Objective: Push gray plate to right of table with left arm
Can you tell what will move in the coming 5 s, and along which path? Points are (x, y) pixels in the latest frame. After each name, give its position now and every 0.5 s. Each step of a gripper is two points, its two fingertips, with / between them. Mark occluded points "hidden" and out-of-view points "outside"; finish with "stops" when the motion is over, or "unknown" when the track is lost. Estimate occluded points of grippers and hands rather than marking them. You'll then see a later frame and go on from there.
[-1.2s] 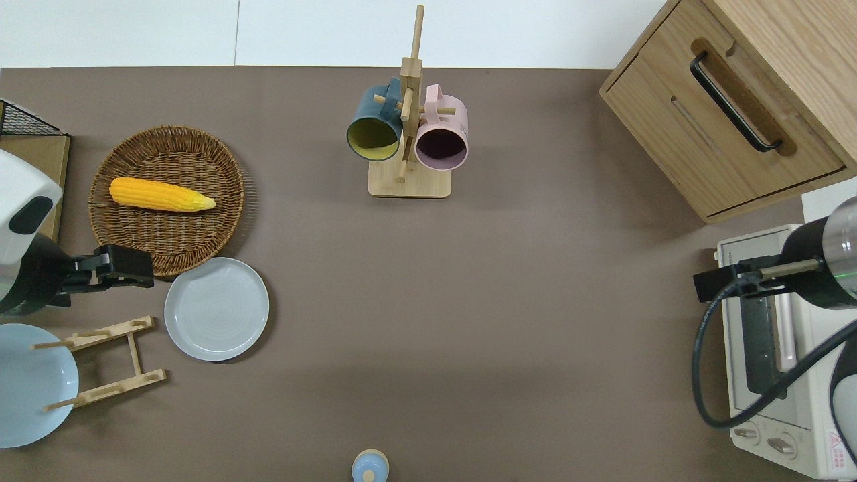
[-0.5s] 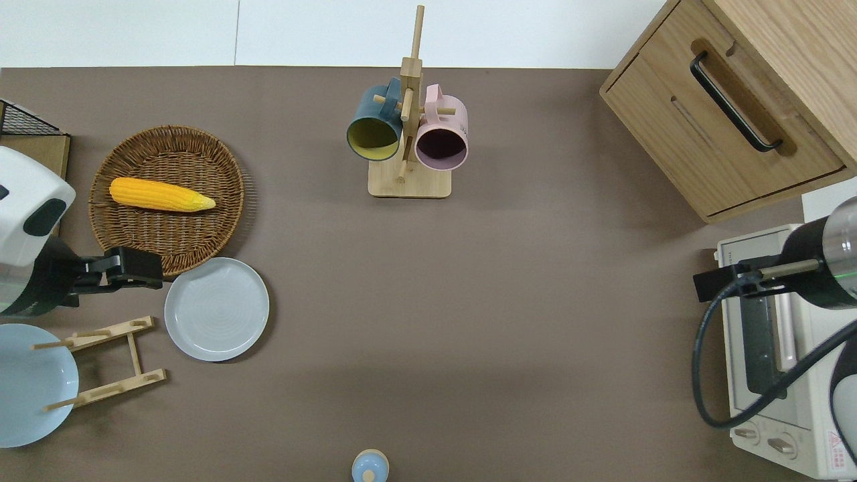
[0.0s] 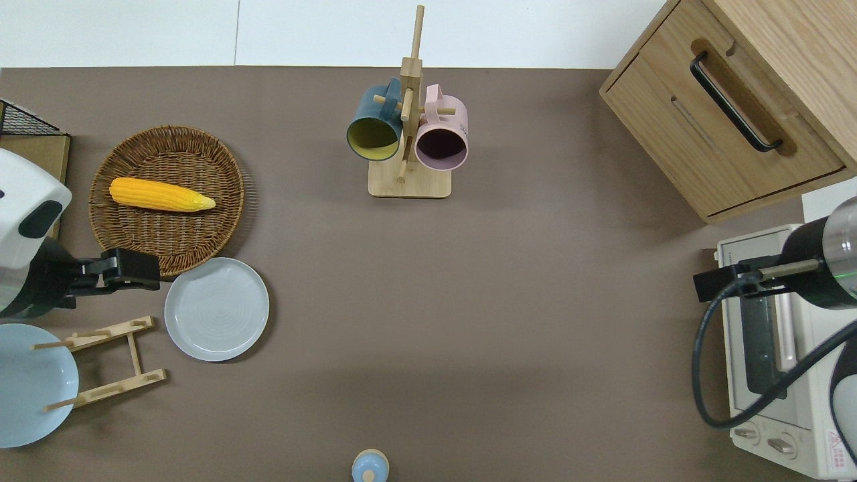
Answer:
gray plate: (217, 309) (217, 309) (217, 309) (217, 309) (217, 309) (217, 309) (217, 309) (217, 309) (218, 309) (224, 313) (238, 317)
left gripper: (158, 266)/(159, 280) (149, 285)/(150, 298) (139, 303)/(141, 316) (163, 304)/(163, 316) (169, 305)/(169, 316) (180, 307)/(180, 318) (191, 310)/(191, 320) (194, 311)/(194, 322) (191, 313)/(191, 324) (190, 313)/(190, 324) (202, 312)/(202, 323)

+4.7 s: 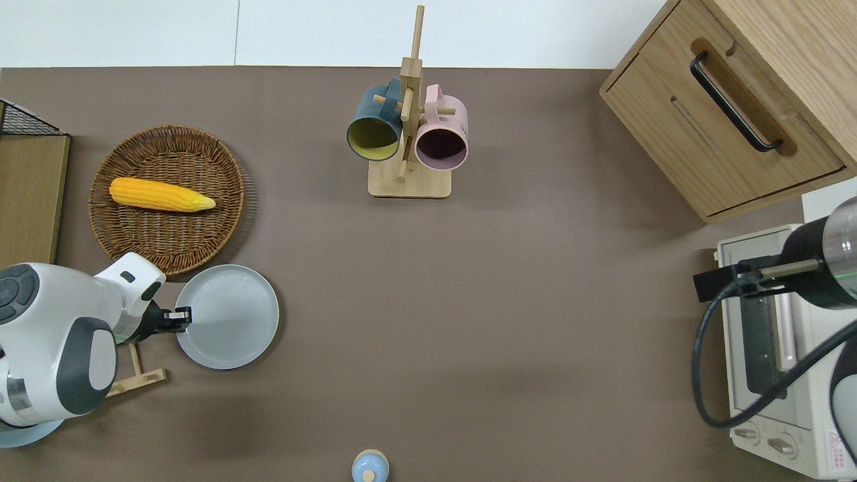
gray plate: (228, 316) (252, 318) (341, 328) (383, 328) (425, 328) (455, 327) (473, 324) (501, 321) (513, 319) stops
left gripper: (190, 312)/(190, 323) (217, 312)/(217, 323) (312, 320)/(312, 331) (356, 324)/(357, 335) (399, 328)/(402, 339) (430, 330)/(434, 341) (449, 327)/(453, 338) (479, 324)/(483, 334) (491, 322)/(495, 333) (486, 316)/(490, 328) (442, 303)/(445, 315)

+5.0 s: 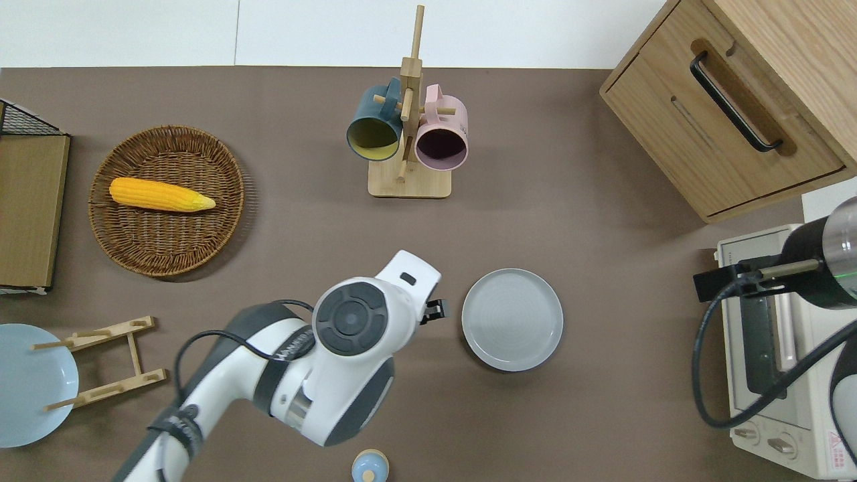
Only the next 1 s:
left gripper: (442, 303)/(445, 315) (293, 275)/(293, 287) (212, 273)/(212, 286)

